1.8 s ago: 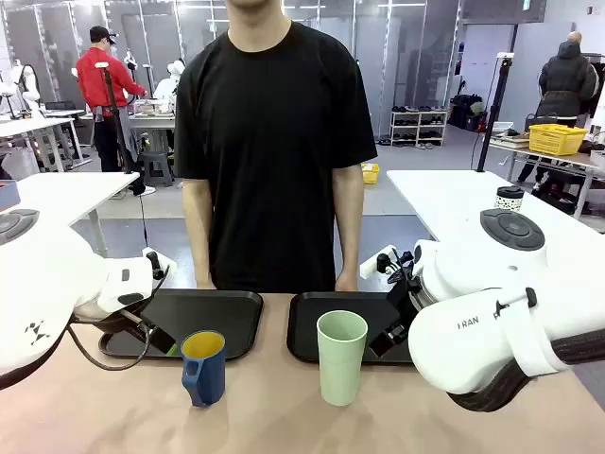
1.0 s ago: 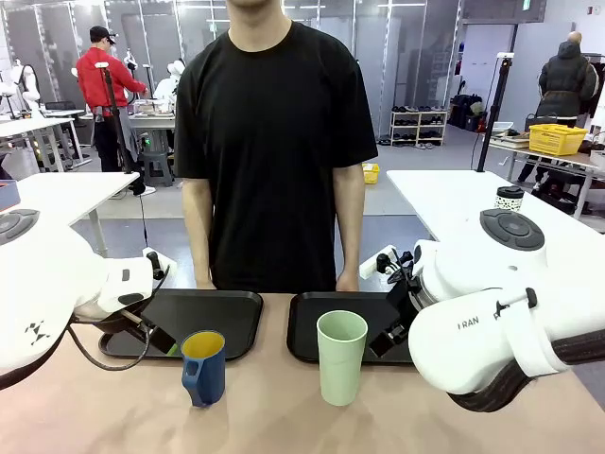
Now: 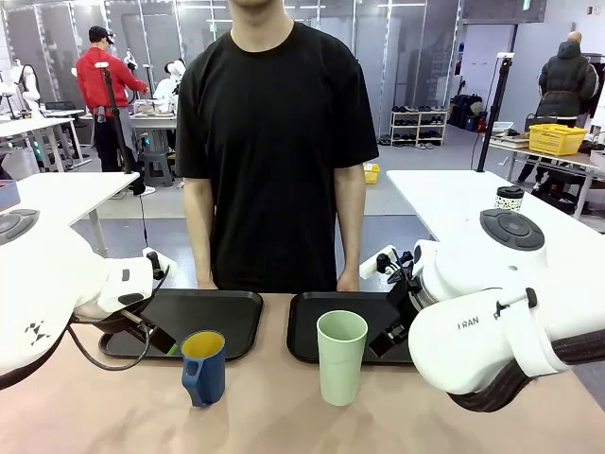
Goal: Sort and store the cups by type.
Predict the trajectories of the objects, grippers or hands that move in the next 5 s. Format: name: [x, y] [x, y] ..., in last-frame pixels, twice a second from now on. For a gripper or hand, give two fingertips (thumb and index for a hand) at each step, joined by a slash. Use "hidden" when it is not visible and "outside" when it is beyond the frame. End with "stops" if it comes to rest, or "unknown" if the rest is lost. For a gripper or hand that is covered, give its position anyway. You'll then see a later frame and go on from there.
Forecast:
hand on the left: [219, 302]/[212, 315] [219, 302]/[212, 315] [219, 302]/[212, 315] [218, 302]/[211, 315] [216, 301]/[209, 314] [214, 301]/[207, 314] [212, 301]/[205, 314] [210, 301]/[202, 314] [206, 302]/[198, 315] stops
hand on the right: [337, 303]/[345, 316] [337, 303]/[345, 316] [337, 303]/[345, 316] [336, 302]/[344, 316] [335, 302]/[343, 315] [333, 301]/[341, 314] [327, 296]/[335, 309] [319, 285]/[328, 300] [311, 268]/[325, 289] [304, 251]/[323, 279] [301, 245]/[321, 276]
robot's left gripper: [171, 349]/[141, 329] [168, 335]/[138, 313] [168, 297]/[135, 274] [170, 299]/[137, 274] [149, 296]/[116, 276] [121, 288]/[88, 277] [119, 295]/[86, 285] stops
robot's right gripper: [408, 326]/[376, 350] [411, 321]/[379, 344] [428, 278]/[389, 298] [431, 276]/[390, 296] [450, 280]/[410, 294] [467, 292]/[430, 300] stops

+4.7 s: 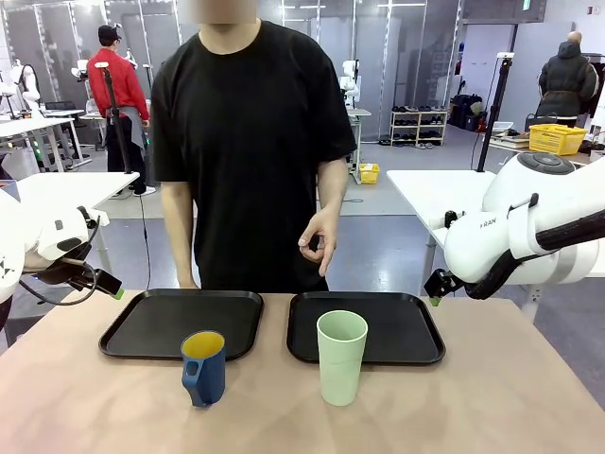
hand on the left: [201, 304]/[193, 316] [207, 304]/[199, 316] [213, 304]/[205, 316] stops
robot's right gripper: [472, 295]/[434, 302] [474, 287]/[440, 303] [469, 257]/[464, 296] [452, 285]/[464, 324] [451, 283]/[463, 323] [414, 317]/[425, 355] [385, 330]/[396, 365] [372, 340]/[384, 373] [367, 337]/[379, 369] [367, 338]/[379, 370] [359, 344]/[372, 376]

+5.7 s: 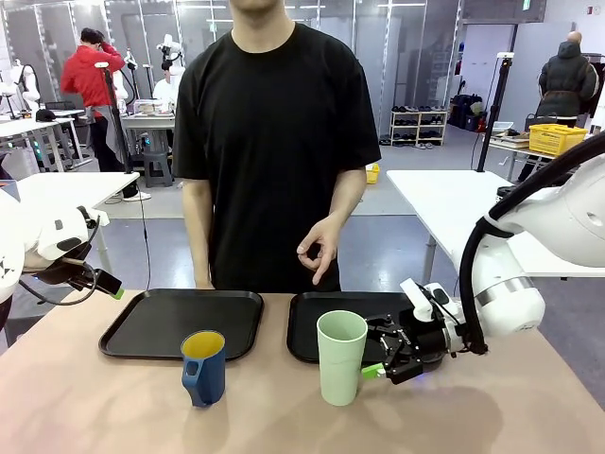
light green tumbler: [341, 358] [341, 358] [338, 357] [337, 356] [342, 336] [347, 321] stops
hand on the left: [216, 303]/[208, 316] [216, 303]/[208, 316] [215, 303]/[207, 316] [215, 303]/[207, 316] [216, 303]/[208, 316] [217, 303]/[209, 316] [218, 302]/[210, 315] [221, 297]/[213, 310] [205, 174]/[196, 175] [204, 179]/[193, 189] [209, 224]/[193, 249]
hand on the right: [299, 252]/[315, 284] [299, 253]/[315, 285] [299, 253]/[316, 286] [300, 254]/[317, 287] [322, 281]/[334, 302] [340, 302]/[348, 315] [339, 303]/[346, 316] [337, 303]/[345, 316] [335, 302]/[343, 315] [327, 297]/[335, 311] [318, 292]/[326, 305]
robot's right gripper: [345, 341]/[360, 373] [335, 344]/[351, 376] [320, 346]/[337, 379] [316, 352]/[326, 373] [316, 341]/[330, 369] [328, 311]/[342, 339] stops

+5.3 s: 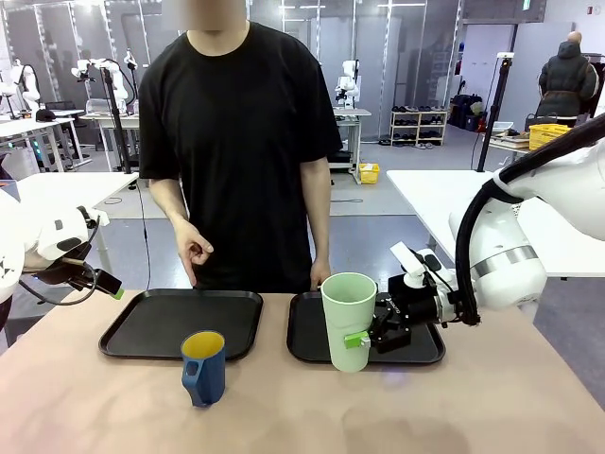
light green tumbler: [349, 321] [321, 307] [261, 280] [228, 264] [208, 273] [201, 287] [198, 293] [200, 295] stops
hand on the left: [212, 251]/[194, 285] [222, 252]/[204, 286] [225, 252]/[206, 286] [227, 252]/[209, 286] [228, 250]/[211, 284] [229, 249]/[212, 282] [230, 249]/[213, 282] [230, 250]/[213, 283] [231, 250]/[213, 283] [231, 249]/[213, 282] [217, 276]/[206, 297]
hand on the right: [313, 288]/[320, 302] [326, 293]/[334, 306] [331, 295]/[338, 308] stops
robot's right gripper: [329, 313]/[342, 341] [303, 299]/[312, 326] [247, 272]/[250, 296] [217, 256]/[215, 278] [196, 264]/[191, 283] [193, 281]/[186, 299] [192, 288]/[185, 306] [193, 289]/[187, 305] [194, 289]/[188, 306] [196, 288]/[189, 307] [200, 289]/[193, 308]

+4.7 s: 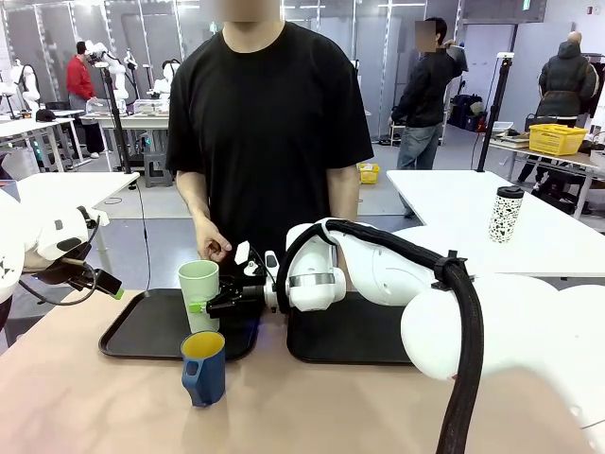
hand on the left: [231, 249]/[213, 282] [213, 289]/[205, 305] [215, 297]/[207, 311] [214, 298]/[206, 312] [214, 298]/[206, 312] [214, 298]/[206, 312] [214, 298]/[206, 312] [214, 298]/[206, 312] [214, 298]/[206, 312] [214, 298]/[206, 312] [208, 260]/[201, 272]
robot's right gripper: [197, 288]/[190, 306] [202, 292]/[195, 311] [212, 295]/[206, 314] [234, 295]/[227, 312] [258, 293]/[250, 311] [253, 295]/[244, 312] [254, 294]/[246, 311] [314, 291]/[307, 315] [404, 314]/[402, 345] [431, 324]/[428, 356] [429, 323]/[427, 354]

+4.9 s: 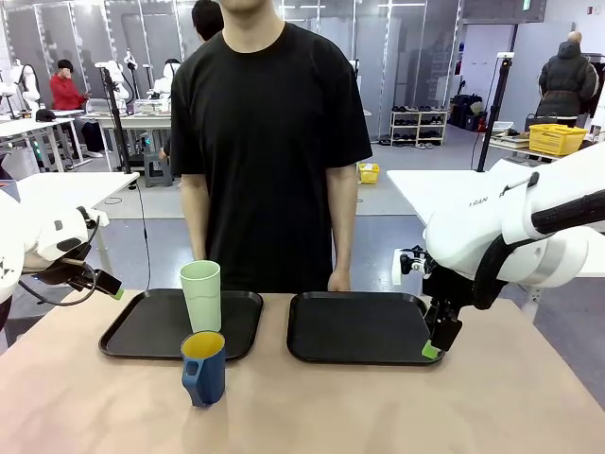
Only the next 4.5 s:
hand on the left: [214, 298]/[206, 312] [184, 110]/[178, 112] [217, 220]/[195, 257] [225, 261]/[197, 306] [228, 266]/[199, 311] [234, 270]/[203, 313] [236, 270]/[205, 312] [238, 270]/[207, 313] stops
hand on the right: [329, 297]/[337, 310] [330, 297]/[337, 310] [331, 293]/[338, 306] [324, 291]/[332, 303] [330, 295]/[338, 307] [342, 300]/[349, 314] stops
robot's left gripper: [119, 295]/[86, 285] [119, 295]/[86, 285] [119, 295]/[86, 285] [119, 295]/[86, 285] [119, 295]/[86, 286] [108, 325]/[87, 300] [92, 357]/[99, 319] [100, 366]/[112, 328] [100, 366]/[112, 327] [122, 377]/[141, 338]

